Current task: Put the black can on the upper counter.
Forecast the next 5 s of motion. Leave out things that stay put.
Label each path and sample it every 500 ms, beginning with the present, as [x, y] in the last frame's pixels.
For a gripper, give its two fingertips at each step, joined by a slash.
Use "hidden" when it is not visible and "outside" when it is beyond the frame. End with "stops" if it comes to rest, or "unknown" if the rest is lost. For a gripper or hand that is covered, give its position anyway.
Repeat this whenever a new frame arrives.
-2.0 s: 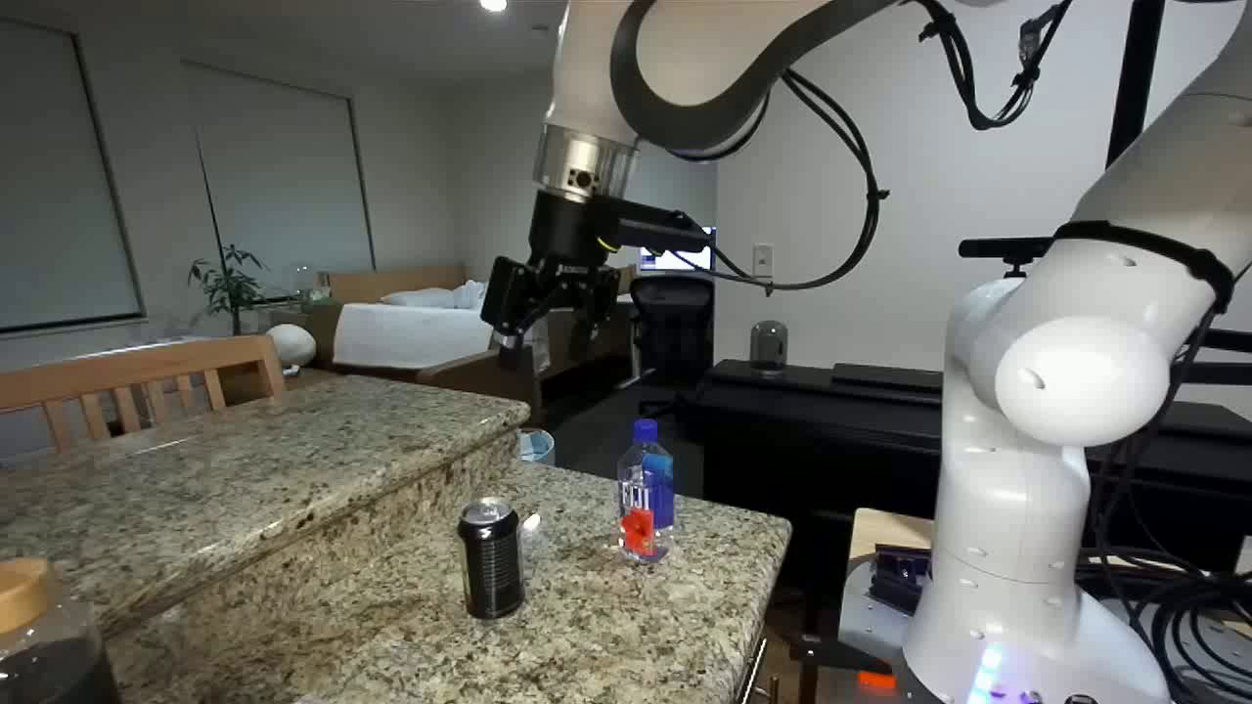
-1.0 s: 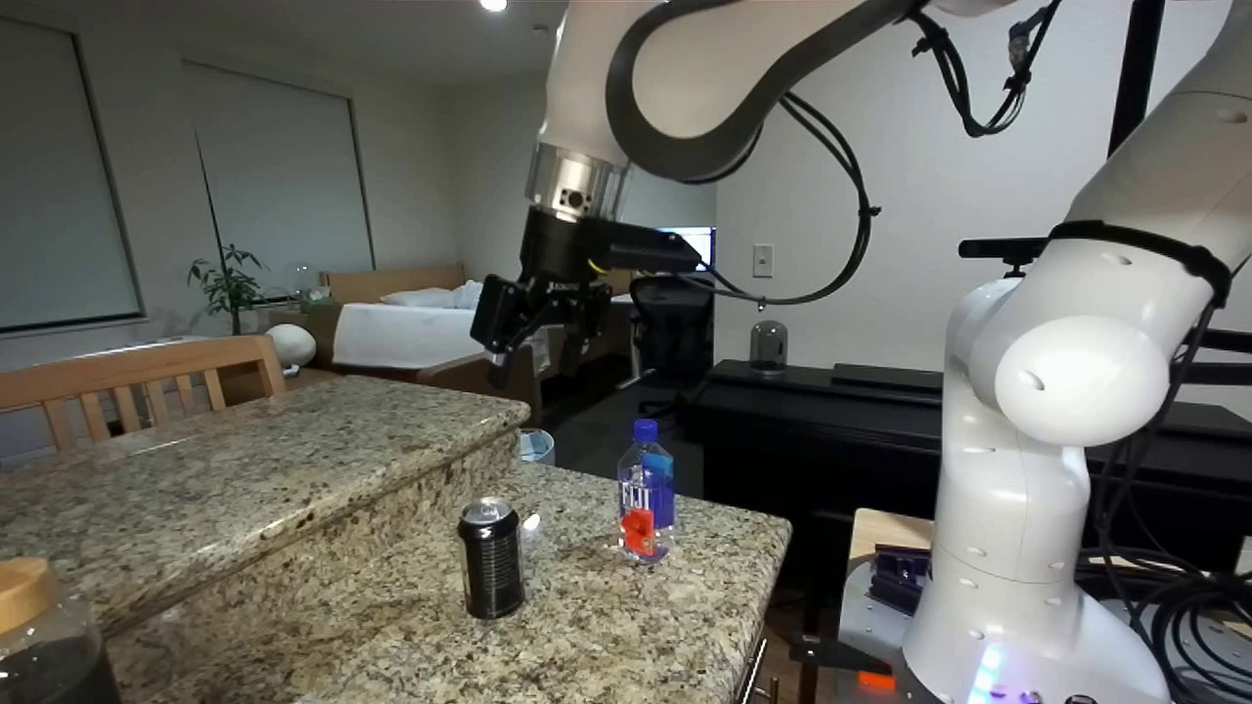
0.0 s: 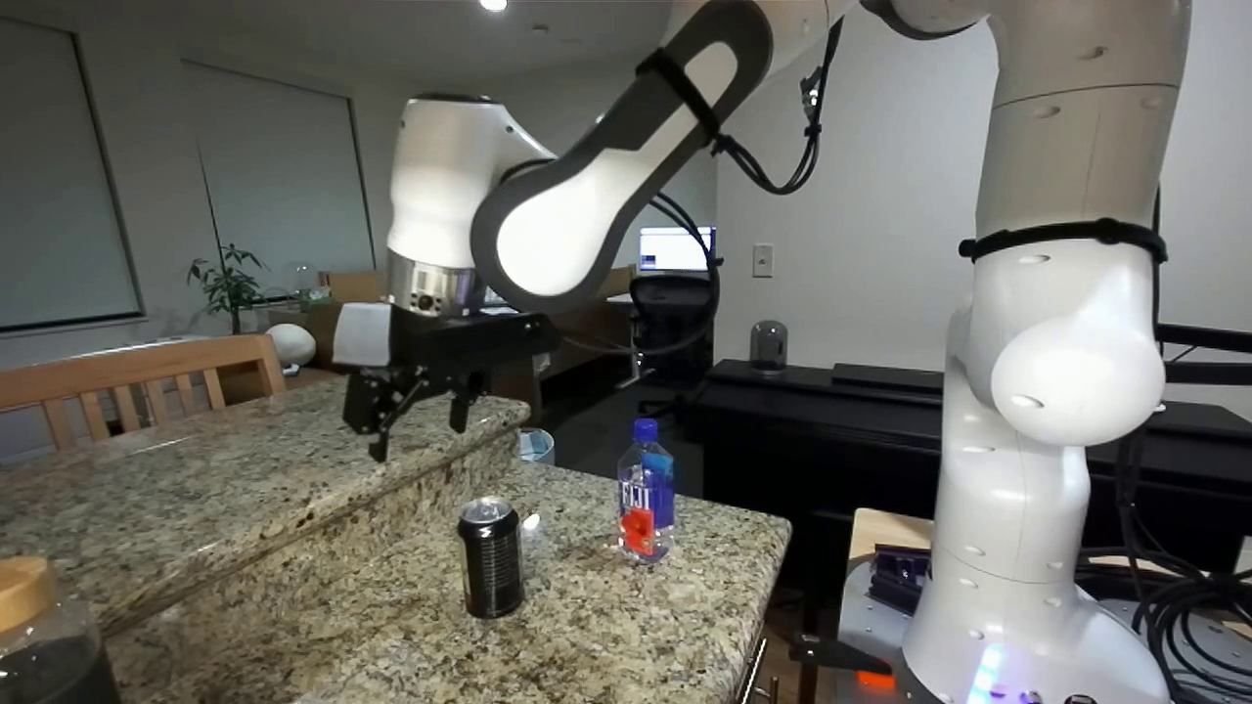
black can: [491, 557] [491, 557] [491, 557] [491, 557] [491, 557] [491, 557] [491, 558] [489, 559] [478, 561] [470, 561] [455, 532]
gripper: [455, 434]/[382, 460] [451, 430]/[377, 455] [451, 429]/[377, 455] [468, 442]/[395, 481] [513, 450]/[450, 498] [530, 491]/[465, 528] [515, 511]/[448, 539] [508, 532]/[440, 557] [493, 547]/[440, 565] [484, 548]/[430, 568] [476, 521]/[420, 547]

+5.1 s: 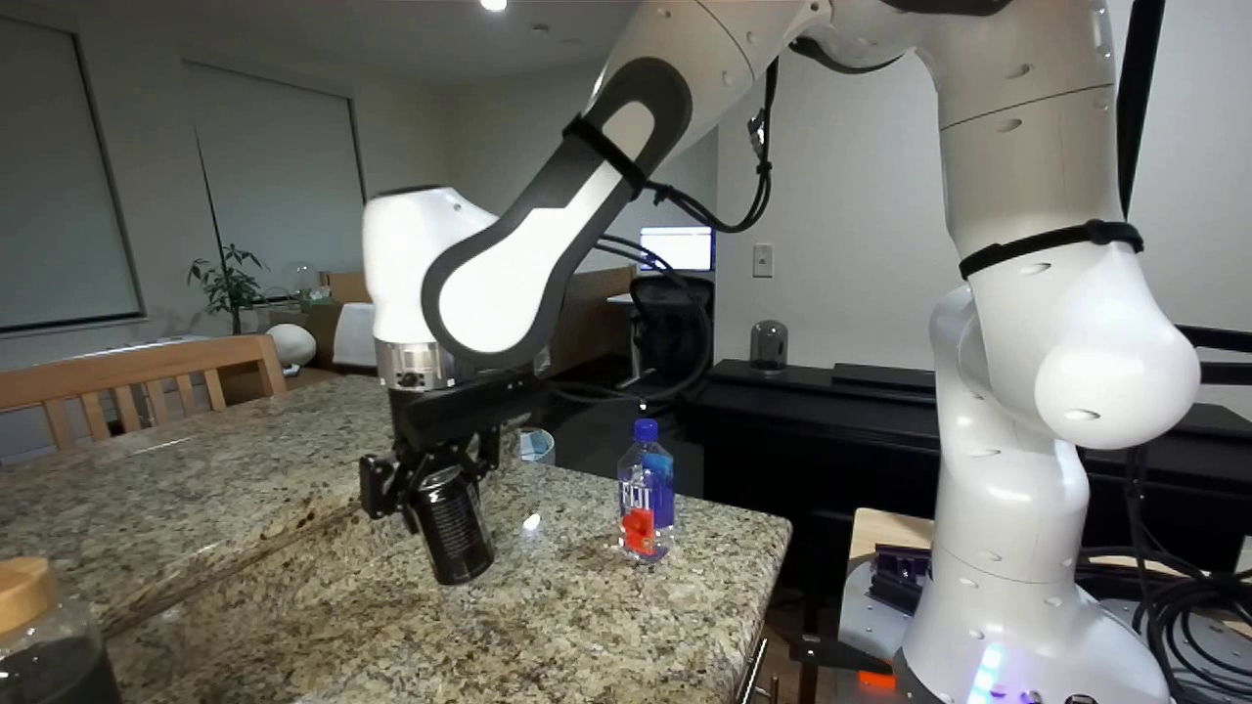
black can: [452, 524] [400, 453] [387, 389] [393, 361] [393, 379] [388, 393] stops
gripper: [471, 511]/[415, 537] [422, 440]/[362, 457] [411, 379]/[354, 386] [421, 352]/[369, 350] [419, 372]/[371, 370] [414, 389]/[367, 383] [416, 396]/[370, 390] [418, 395]/[373, 389] [418, 395]/[373, 389] [429, 390]/[370, 383] [416, 382]/[356, 372]

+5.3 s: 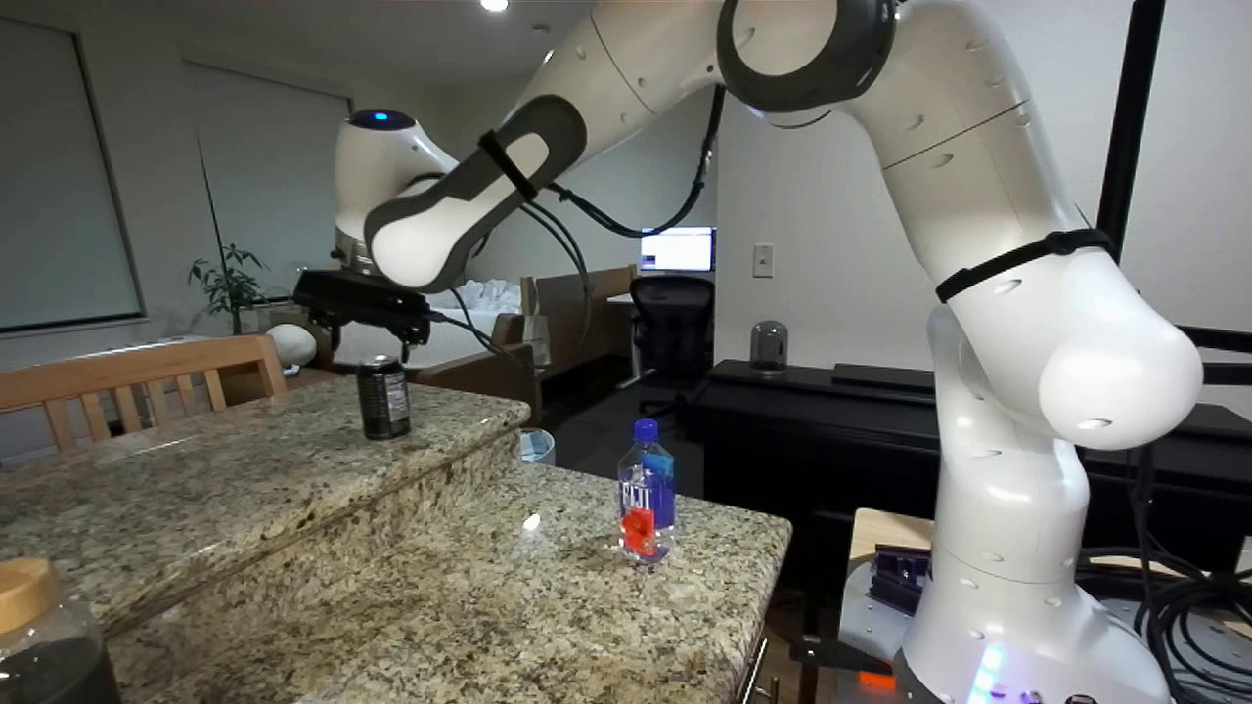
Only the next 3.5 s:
gripper: [402, 359]/[339, 348] [384, 301]/[312, 289] [426, 362]/[335, 376] [530, 426]/[460, 461] [539, 453]/[491, 487] [550, 412]/[509, 430] [559, 362]/[517, 378] [555, 362]/[509, 381]

